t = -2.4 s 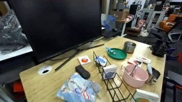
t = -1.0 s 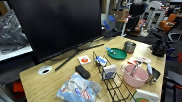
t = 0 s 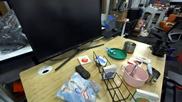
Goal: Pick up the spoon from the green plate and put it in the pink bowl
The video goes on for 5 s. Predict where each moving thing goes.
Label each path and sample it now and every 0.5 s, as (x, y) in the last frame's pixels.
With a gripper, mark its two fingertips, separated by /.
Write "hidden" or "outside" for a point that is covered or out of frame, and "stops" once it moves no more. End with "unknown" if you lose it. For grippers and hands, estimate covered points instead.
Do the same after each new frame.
gripper: (130, 35)/(126, 38) (122, 41)/(118, 45) (116, 44)/(112, 48) (115, 43)/(111, 47) (117, 44)/(112, 49) (112, 45)/(108, 49) (110, 44)/(105, 48) (108, 45)/(104, 48) (108, 45)/(103, 48) (108, 44)/(103, 47) (110, 46)/(105, 50)

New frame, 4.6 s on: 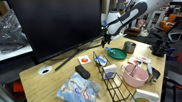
blue-handled spoon: (111, 51) (111, 51) (111, 51) (111, 51) (112, 50) (113, 49) (116, 49) (119, 48) (120, 50) (121, 52) (123, 52)
gripper: (108, 44)/(103, 47) (110, 47)/(105, 50) (110, 47)/(106, 50) (108, 49)/(107, 50) (108, 48)/(107, 49) (109, 44)/(107, 45) (110, 42)/(108, 43) (113, 43)/(111, 44) (115, 47)/(113, 49) (114, 47)/(113, 49) (118, 48)/(116, 49)

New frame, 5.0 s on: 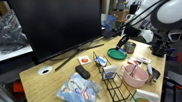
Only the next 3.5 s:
blue-handled spoon: (123, 52) (132, 57) (131, 61) (132, 66) (133, 67) (133, 67) (132, 70) (131, 72)
gripper: (118, 48)/(116, 49) (125, 52)/(124, 53) (123, 54)/(122, 56) (124, 60)/(122, 61) (125, 60)/(123, 61) (126, 59)/(124, 61) (124, 62)/(122, 63) (124, 64)/(121, 68)

